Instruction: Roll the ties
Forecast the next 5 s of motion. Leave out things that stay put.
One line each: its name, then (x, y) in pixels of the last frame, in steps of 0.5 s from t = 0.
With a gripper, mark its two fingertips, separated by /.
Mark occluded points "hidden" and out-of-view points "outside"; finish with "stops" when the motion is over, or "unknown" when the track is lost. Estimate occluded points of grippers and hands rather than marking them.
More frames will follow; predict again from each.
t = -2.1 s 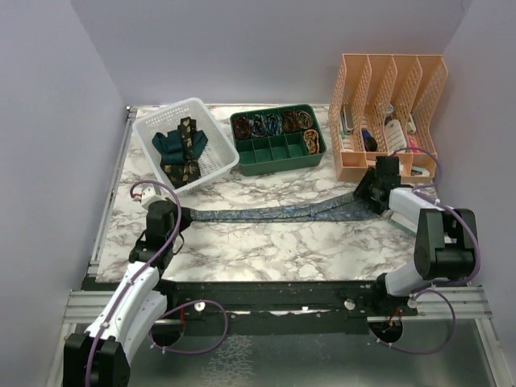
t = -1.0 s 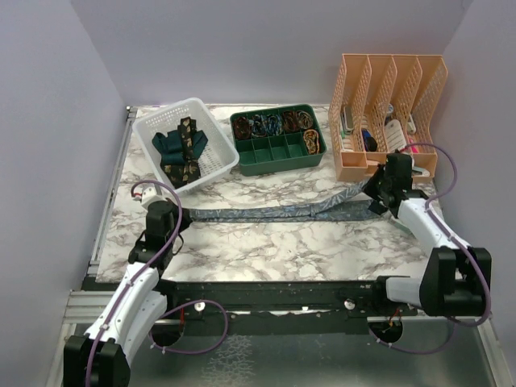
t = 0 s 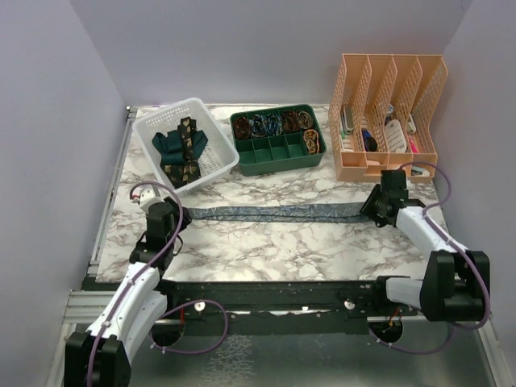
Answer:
robot's left gripper: (177, 213)/(185, 208) (159, 208)/(178, 193) (171, 207)/(191, 196) (182, 201)/(202, 194) (180, 202)/(200, 194) (170, 218)/(193, 203) (159, 223)/(177, 202) (159, 228)/(177, 208) (159, 228)/(177, 208) (162, 228)/(178, 209) (176, 233)/(183, 223)
robot's right gripper: (363, 211)/(371, 216) (354, 205)/(361, 209) (357, 206)/(364, 210) (355, 207)/(366, 214) (359, 191)/(370, 199) (328, 185)/(335, 188) (234, 198)/(238, 198) (205, 204)/(209, 203) (199, 209)/(203, 208) (197, 219)/(201, 218) (197, 224)/(202, 222)

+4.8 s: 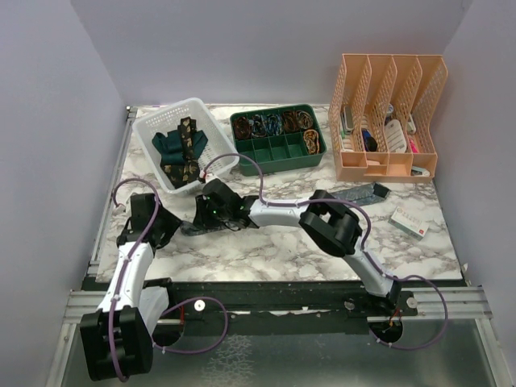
robot's left gripper: (172, 231)/(180, 221) (181, 236)/(187, 226) (186, 229)/(186, 229) (192, 217)/(192, 217) (192, 218)/(193, 217) (185, 227)/(193, 219) (182, 226)/(191, 217) (186, 225)/(190, 221) (189, 225)/(189, 225) (190, 223)/(190, 223) (191, 218)/(191, 218)
robot's right gripper: (195, 223)/(199, 222) (198, 225)/(202, 223) (202, 227)/(208, 225) (225, 218)/(231, 216) (229, 224)/(232, 223) (226, 215)/(228, 214) (223, 220)/(225, 219) (223, 221)/(225, 220) (217, 225)/(221, 223) (204, 228)/(205, 228) (203, 229)/(204, 229)

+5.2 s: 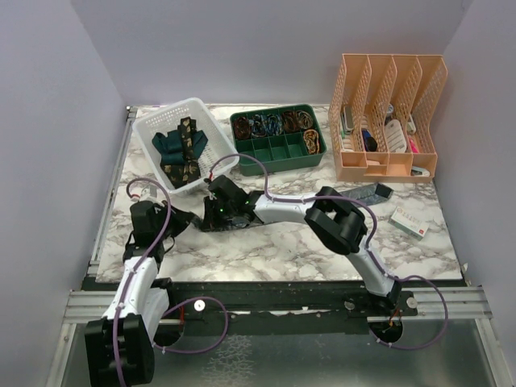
robot's left gripper: (193, 214)/(193, 214) (198, 214)/(198, 214) (198, 215)/(198, 215) (204, 212)/(204, 212) (210, 213)/(210, 213) (218, 219)/(218, 219) (219, 221)/(223, 221) (213, 218)/(226, 215) (208, 216)/(214, 214) (198, 222)/(200, 221) (194, 222)/(202, 219)
robot's right gripper: (203, 229)/(204, 228) (212, 229)/(213, 229) (227, 217)/(228, 217) (229, 219)/(230, 219) (229, 219)/(229, 219) (231, 220)/(232, 220) (233, 212)/(235, 212) (238, 217)/(241, 217) (222, 214)/(225, 213) (213, 220)/(216, 220) (216, 223)/(219, 222)

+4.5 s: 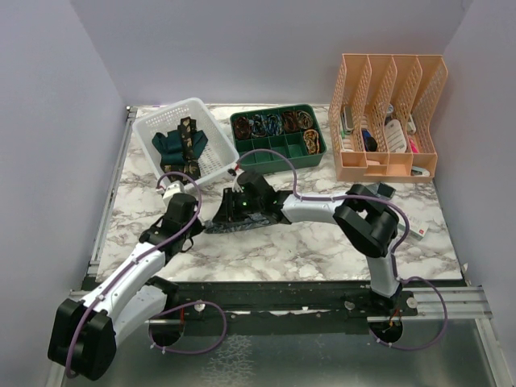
robot's left gripper: (197, 222)/(199, 221) (194, 222)/(203, 218) (197, 229)/(212, 223) (185, 230)/(200, 219) (176, 232)/(191, 217) (174, 229)/(189, 215) (174, 229)/(189, 215) (175, 229)/(190, 215) (180, 227)/(195, 213) (186, 230)/(201, 216) (189, 231)/(203, 218)
robot's right gripper: (214, 221)/(216, 220) (217, 223)/(219, 222) (221, 225)/(223, 225) (217, 224)/(224, 221) (215, 231)/(220, 206) (213, 238)/(209, 215) (212, 237)/(209, 224) (213, 242)/(208, 220) (215, 216)/(225, 193) (226, 217)/(228, 216) (222, 221)/(224, 221)

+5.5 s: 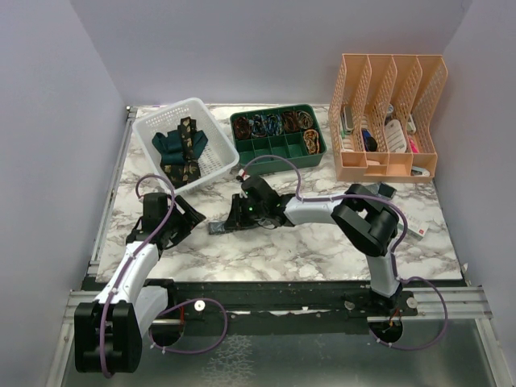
robot's left gripper: (191, 230)/(204, 216) (191, 230)/(204, 216) (191, 230)/(204, 217) (198, 230)/(210, 221) (208, 228)/(216, 223) (210, 228)/(216, 224) (213, 225)/(213, 225) (209, 220)/(209, 220) (208, 213)/(208, 213) (216, 210)/(216, 210) (215, 209)/(215, 209)
robot's right gripper: (225, 226)/(227, 226) (221, 222)/(224, 222) (223, 224)/(226, 223) (224, 223)/(227, 223) (224, 223)/(227, 223) (224, 223)/(227, 223) (224, 224)/(227, 223) (229, 210)/(234, 210) (239, 209)/(243, 209) (237, 213)/(239, 213) (229, 218)/(230, 218)

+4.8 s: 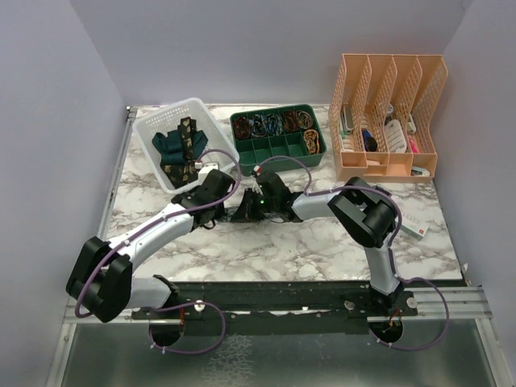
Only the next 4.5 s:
robot's left gripper: (216, 210)/(216, 210) (214, 210)/(214, 210) (213, 209)/(213, 209) (217, 210)/(217, 210) (221, 212)/(221, 212) (222, 211)/(222, 211) (231, 210)/(232, 210) (237, 212)/(249, 213) (231, 195)/(253, 194) (194, 216)/(216, 209)
robot's right gripper: (232, 220)/(233, 220) (228, 217)/(229, 217) (222, 210)/(223, 211) (220, 213)/(221, 213) (222, 214)/(223, 214) (233, 211)/(234, 212) (253, 214)/(254, 214) (267, 211)/(268, 212) (258, 207)/(265, 206) (234, 199)/(234, 199)

